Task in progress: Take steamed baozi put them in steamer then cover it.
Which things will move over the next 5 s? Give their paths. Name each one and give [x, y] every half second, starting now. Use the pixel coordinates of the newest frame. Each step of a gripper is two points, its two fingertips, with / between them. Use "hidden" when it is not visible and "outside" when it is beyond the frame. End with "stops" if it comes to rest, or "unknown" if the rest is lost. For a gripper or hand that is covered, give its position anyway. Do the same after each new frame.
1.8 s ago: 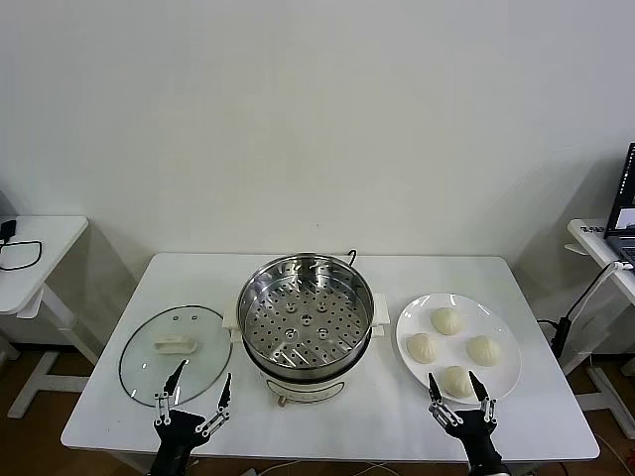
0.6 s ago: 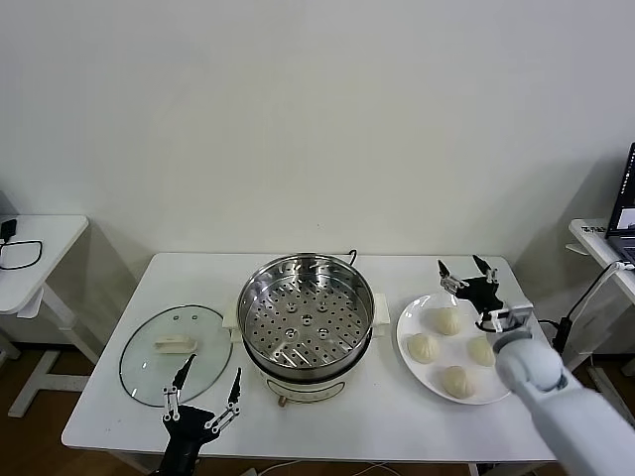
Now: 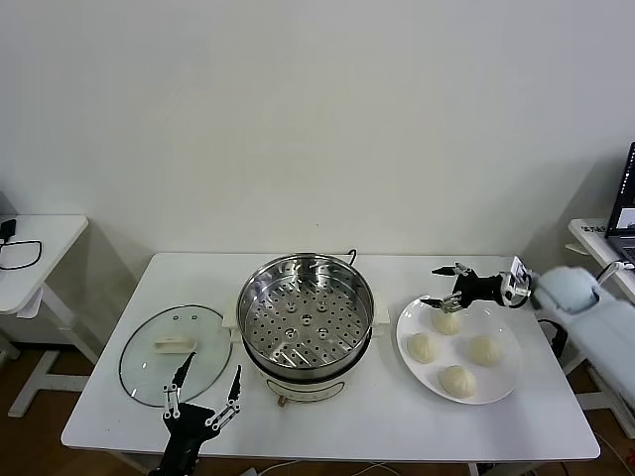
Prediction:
white steamed bun: [447, 320] [447, 320] [447, 320] [447, 320] [440, 302] [392, 268] [335, 264] [308, 281] [302, 290] stops
robot's right gripper: [435, 281]/[430, 312] [446, 292]/[453, 324] [446, 300]/[455, 331] [446, 309]/[453, 334] [435, 288]/[445, 312] [362, 246]/[385, 266] [306, 266]/[336, 275] [292, 287]/[321, 291] [287, 290]/[323, 294] [325, 254]/[359, 274] [402, 275]/[421, 307]

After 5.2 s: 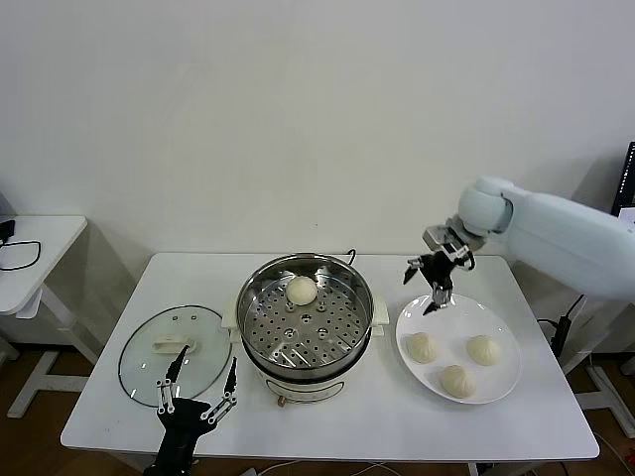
white steamed bun: [423, 347] [423, 347] [423, 347] [423, 347] [420, 323] [386, 276] [322, 284] [287, 301] [281, 310] [276, 318] [274, 321]
robot's left gripper: [186, 350]/[236, 362] [185, 352]/[234, 363] [182, 351]/[232, 362] [181, 350]/[231, 361] [183, 347]/[233, 358] [188, 343]/[238, 354] [191, 339]/[240, 351] [188, 340]/[238, 351] stops
robot's right gripper: [412, 295]/[429, 327] [420, 323]/[434, 355] [419, 330]/[432, 362] [419, 333]/[430, 360] [417, 299]/[429, 324] [364, 259]/[378, 285] [305, 278]/[318, 303] [276, 297]/[287, 322] [269, 309]/[280, 335] [269, 302]/[285, 337] [354, 271]/[372, 308]

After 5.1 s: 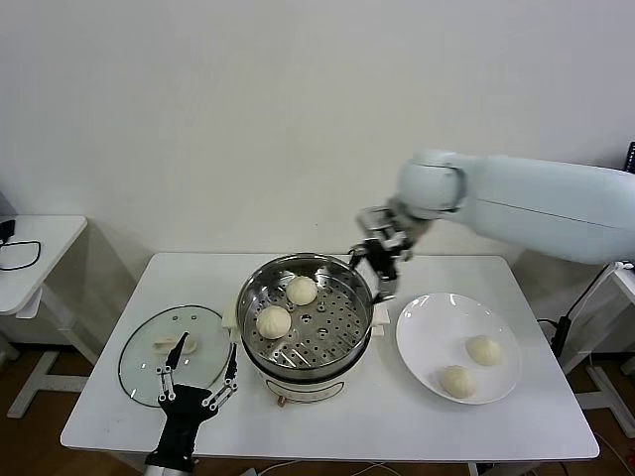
white steamed bun: [457, 381] [457, 381] [457, 381] [457, 381] [454, 374] [432, 333] [368, 284] [330, 309] [319, 338] [313, 346] [312, 347]
robot's right gripper: [375, 273]/[394, 309] [434, 325]/[454, 360] [447, 356]/[467, 391] [449, 364]/[469, 399] [452, 366]/[467, 393] [417, 301]/[437, 325] [338, 280]/[369, 293] [313, 321]/[345, 320] [303, 347]/[334, 340] [295, 353]/[335, 343] [323, 302]/[364, 309]

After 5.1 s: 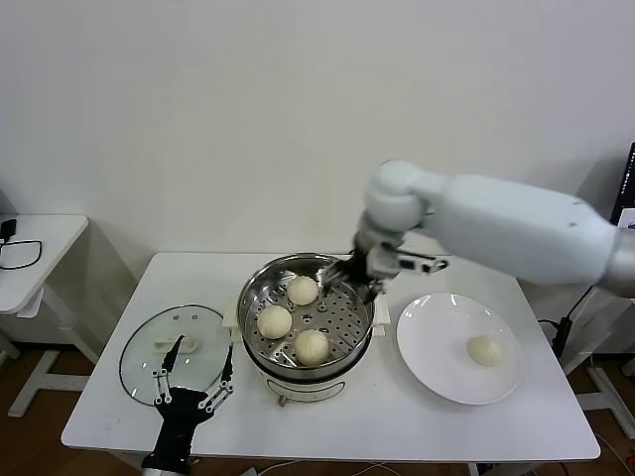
white steamed bun: [484, 350] [484, 350] [484, 350] [484, 350] [483, 341] [479, 318] [402, 272] [355, 288] [341, 301] [341, 309] [341, 311]
robot's right gripper: [341, 286]/[381, 301] [440, 275]/[461, 307] [473, 315]/[489, 348] [480, 330]/[495, 363] [482, 336]/[494, 362] [467, 298]/[480, 322] [384, 258]/[398, 284] [346, 282]/[360, 307] [334, 291]/[348, 316] [334, 294]/[350, 322] [326, 291]/[344, 323]

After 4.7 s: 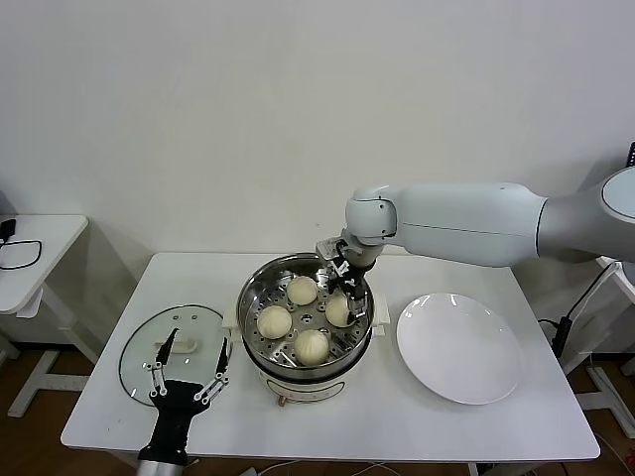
robot's left gripper: [176, 333]/[227, 342] [172, 330]/[223, 339] [161, 315]/[212, 326] [157, 309]/[202, 324] [151, 335]/[177, 355] [154, 343]/[170, 364] [162, 338]/[175, 359] [164, 325]/[176, 345] [169, 320]/[179, 340] [172, 317]/[180, 335] [177, 326]/[180, 331]
robot's right gripper: [331, 293]/[349, 325] [318, 283]/[334, 318] [311, 192]/[297, 232] [414, 175]/[376, 192] [478, 243]/[438, 245] [487, 277]/[448, 276] [486, 288]/[447, 287] [485, 292]/[446, 291] [486, 295]/[447, 293] [489, 293]/[449, 291] [491, 290]/[451, 289]

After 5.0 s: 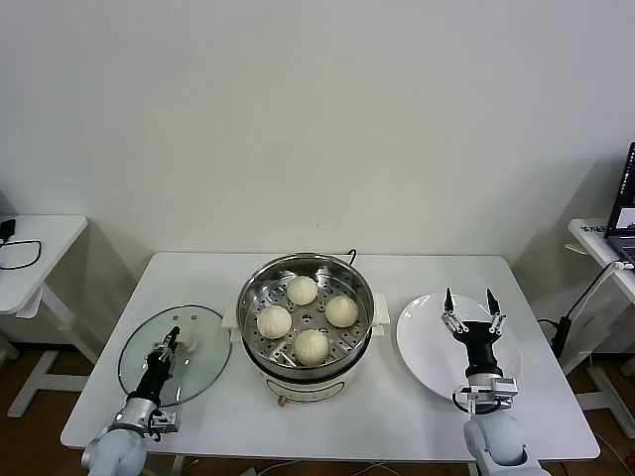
glass lid with white handle: [176, 355] [165, 354] [148, 304] [219, 284] [278, 294] [298, 303] [305, 309] stops
robot's left gripper: [177, 326]/[180, 331] [169, 324]/[170, 327] [131, 276]/[134, 279] [207, 241]/[210, 245] [278, 255]/[280, 259] [301, 265]/[302, 269] [309, 270]/[310, 273] [312, 273]/[312, 277] [313, 274]/[313, 278] [313, 271]/[313, 281] [308, 266]/[310, 292]

